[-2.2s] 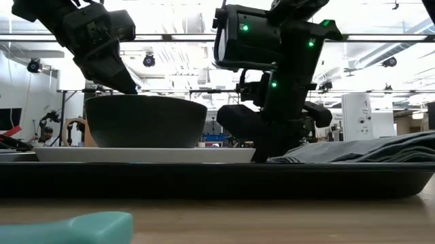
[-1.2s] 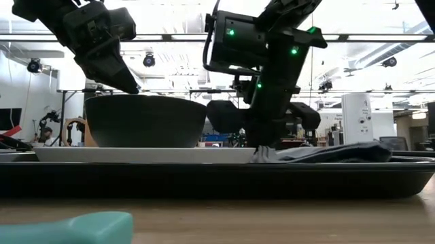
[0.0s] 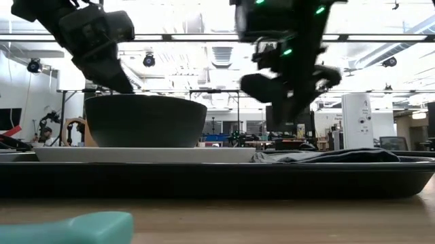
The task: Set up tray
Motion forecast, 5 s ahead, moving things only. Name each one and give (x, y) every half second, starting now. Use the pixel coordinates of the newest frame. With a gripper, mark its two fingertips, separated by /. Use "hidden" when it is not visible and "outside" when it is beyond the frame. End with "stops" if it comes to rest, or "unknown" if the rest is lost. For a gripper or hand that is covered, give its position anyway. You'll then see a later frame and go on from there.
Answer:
robot's left gripper: (133, 92)/(132, 89) (101, 51)/(98, 45) outside outside outside outside outside outside outside outside outside
robot's right gripper: (276, 127)/(288, 123) (333, 113)/(344, 105) (361, 122)/(366, 108) (401, 121)/(389, 104) (426, 115)/(407, 100) (432, 115)/(412, 101) (433, 115)/(412, 101) (433, 115)/(413, 101) outside/(415, 101) outside/(418, 102) outside/(416, 99)

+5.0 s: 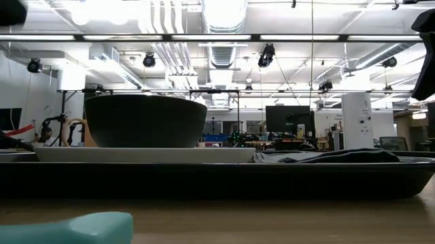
fork with teal handle: hidden hidden hidden hidden hidden (181, 3) (186, 49) (194, 50) (203, 51) (206, 58) (207, 70)
robot's left gripper: outside outside (72, 69)/(66, 69) outside outside outside (190, 57)/(187, 58) (198, 52)/(195, 54) (205, 58)/(202, 60) (198, 80)/(195, 82) (207, 80)/(205, 81)
robot's right gripper: outside/(416, 99) (355, 42)/(362, 53) (300, 42)/(316, 50) (283, 45)/(299, 48) (279, 44)/(297, 56) (271, 34)/(287, 47) (248, 14)/(257, 34) (230, 18)/(237, 37) (205, 30)/(212, 47) (206, 30)/(212, 45) (200, 34)/(206, 50)

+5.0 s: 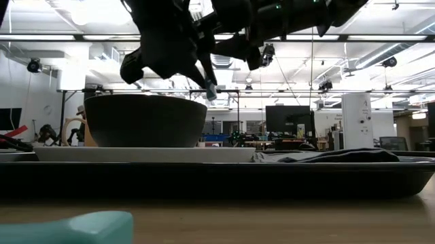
gray cloth napkin: (326, 157) (326, 157) (326, 157) (326, 157) (326, 157) (326, 157) (325, 157) (317, 158) stops
fork with teal handle: (207, 70) (218, 66) (242, 66) (289, 79) (275, 106) (282, 122) (286, 135) (276, 137) (282, 142) (288, 144) (296, 155)
black tray: (215, 176) (215, 176) (215, 176) (215, 176) (215, 176) (215, 176) (213, 176) (205, 176) stops
white plate: (145, 155) (145, 155) (145, 155) (145, 155) (145, 155) (145, 155) (143, 155) (135, 155) stops
dark green bowl: (145, 121) (145, 121) (145, 121) (145, 121) (145, 121) (145, 121) (144, 121) (137, 121) stops
robot's left gripper: (207, 80)/(205, 81) (219, 75)/(213, 78) (204, 38)/(194, 50) outside outside outside outside outside outside outside outside
robot's right gripper: (200, 34)/(206, 50) (202, 39)/(202, 41) (227, 47)/(227, 47) (273, 65)/(273, 65) (256, 105)/(256, 105) (267, 127)/(267, 127) (270, 129)/(270, 129) (255, 137)/(255, 137) (262, 142)/(262, 142) (264, 132)/(272, 142) (289, 141)/(303, 154)

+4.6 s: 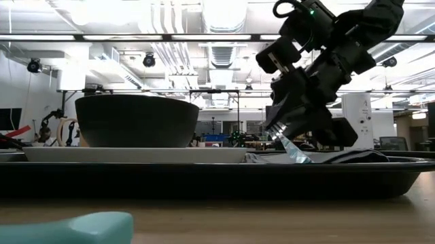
fork with teal handle: (289, 144) (298, 157) (298, 157) (298, 157) (298, 157) (297, 158) (296, 158) (289, 158) (282, 158) stops
robot's right gripper: (267, 130)/(277, 142) (286, 138)/(300, 152) (295, 118)/(299, 122) (274, 128)/(274, 128) (288, 138)/(290, 139) (297, 157)/(297, 157) (292, 160)/(292, 160) (288, 162)/(288, 162) (275, 159)/(275, 159) (304, 108)/(304, 108) outside

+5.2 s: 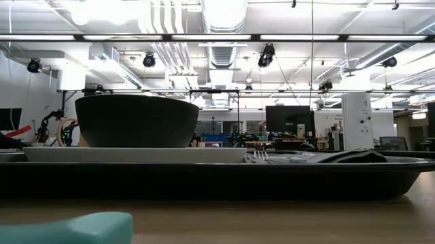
knife with teal handle: hidden hidden hidden hidden hidden (384, 67) (303, 110) (309, 118) (308, 139) (304, 157) (306, 160)
robot's right gripper: outside outside outside outside outside (418, 75)/(418, 75) (280, 107)/(280, 108) (291, 118)/(291, 118) (293, 137)/(293, 137) (297, 161)/(298, 161) (292, 163)/(302, 164)

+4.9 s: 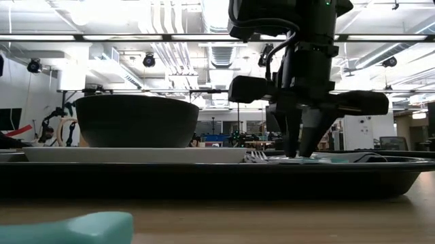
robot's left gripper: outside outside (76, 0)/outside (64, 8)/outside outside outside outside outside outside outside outside
robot's right gripper: (294, 163)/(300, 164) (279, 126)/(296, 129) (259, 13)/(269, 33) (322, 17)/(316, 35) (352, 50)/(334, 56) (409, 38)/(364, 49) (414, 35)/(368, 48) (421, 34)/(370, 49) (430, 32)/(374, 49) outside/(375, 48) outside/(393, 31)

